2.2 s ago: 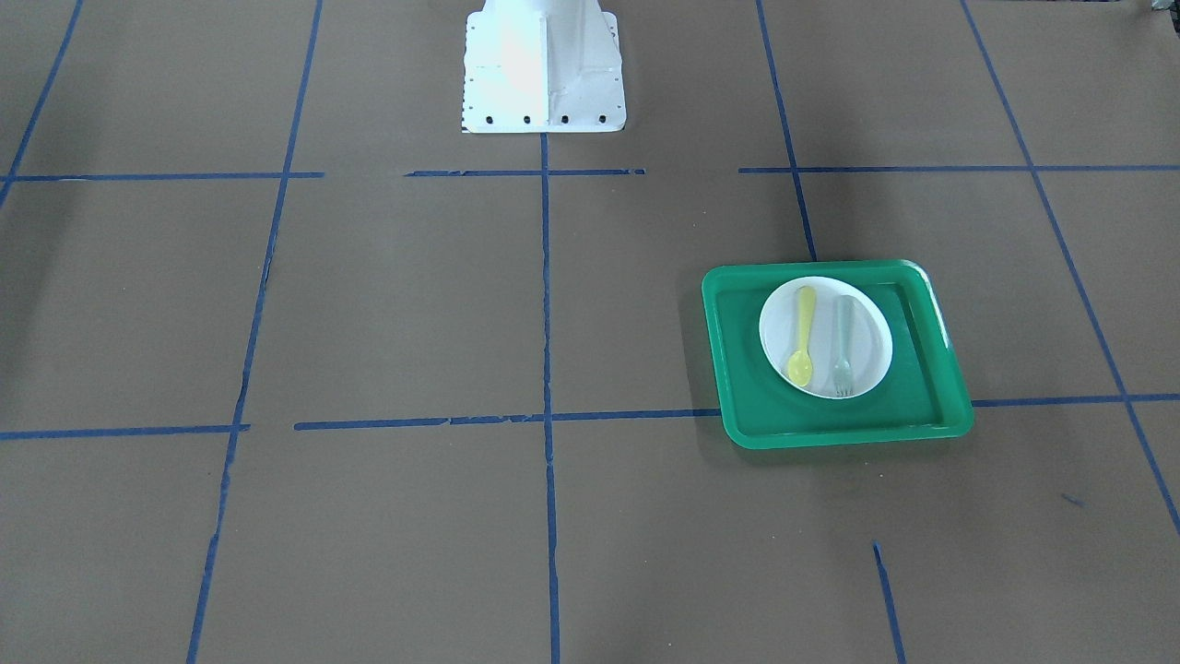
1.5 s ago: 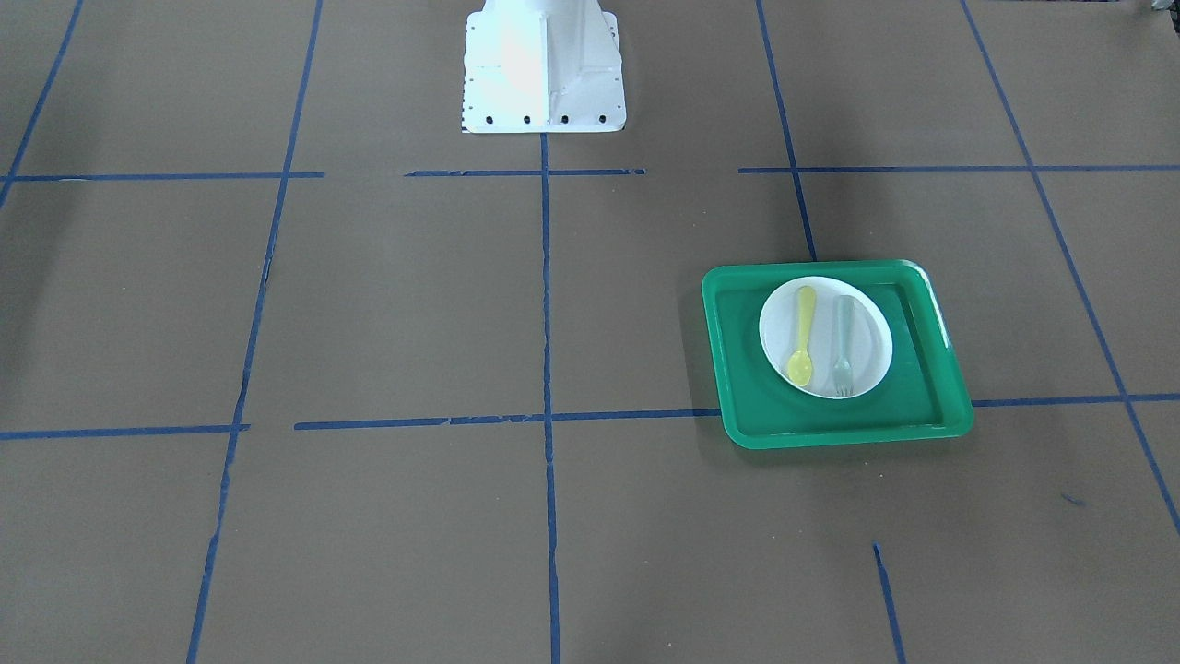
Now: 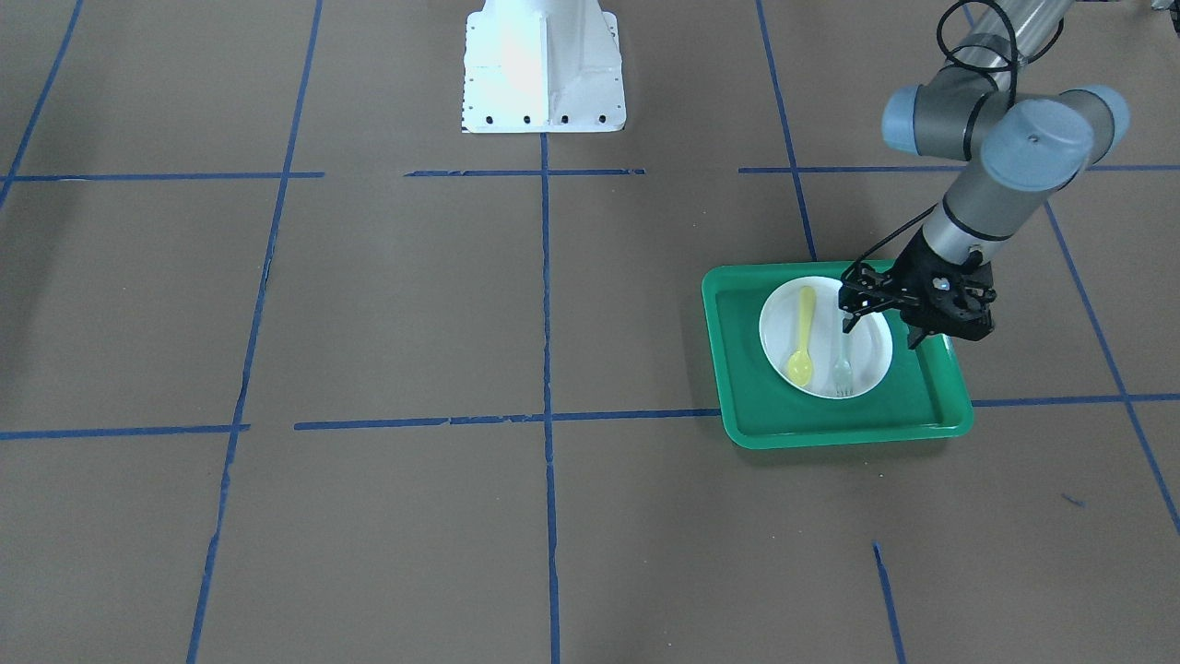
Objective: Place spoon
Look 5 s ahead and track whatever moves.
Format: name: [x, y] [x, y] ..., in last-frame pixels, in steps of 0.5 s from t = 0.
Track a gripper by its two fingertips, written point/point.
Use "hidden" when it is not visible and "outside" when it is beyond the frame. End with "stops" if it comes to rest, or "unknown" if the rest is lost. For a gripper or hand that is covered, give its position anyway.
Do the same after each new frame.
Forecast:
yellow spoon: [802, 339] [802, 339] [802, 339] [802, 339] [802, 339] [801, 337] [793, 341] [772, 354] [754, 362] [742, 359] [737, 358]
robot's left gripper: [912, 351]/[846, 334] [854, 352]/[803, 337] [831, 347]/[785, 332] [819, 347]/[785, 336] [818, 351]/[786, 341] [803, 347]/[792, 343] [808, 343]/[797, 340] [781, 356]/[770, 356] [745, 364]/[734, 366] [736, 359]/[724, 360] [740, 357]/[718, 359]

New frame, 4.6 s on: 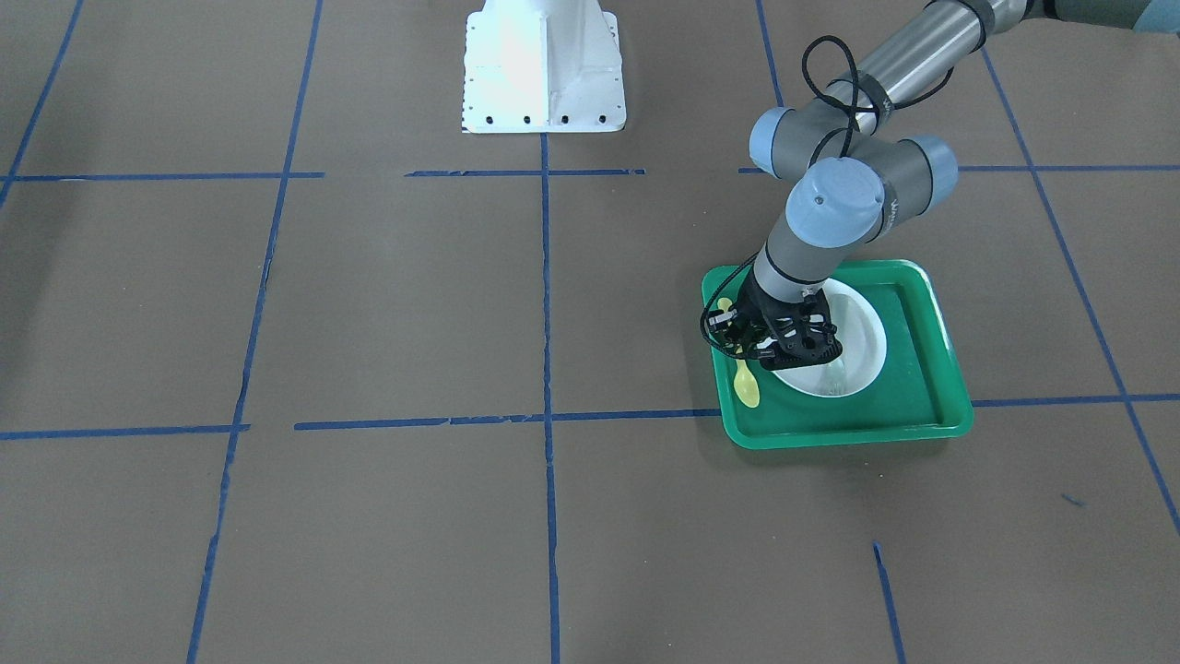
robot's left gripper: [736, 358]/[723, 360] [742, 357]/[716, 359] [769, 355]/[723, 359] [885, 350]/[816, 352] [1097, 340]/[1014, 332] outside outside outside outside outside outside

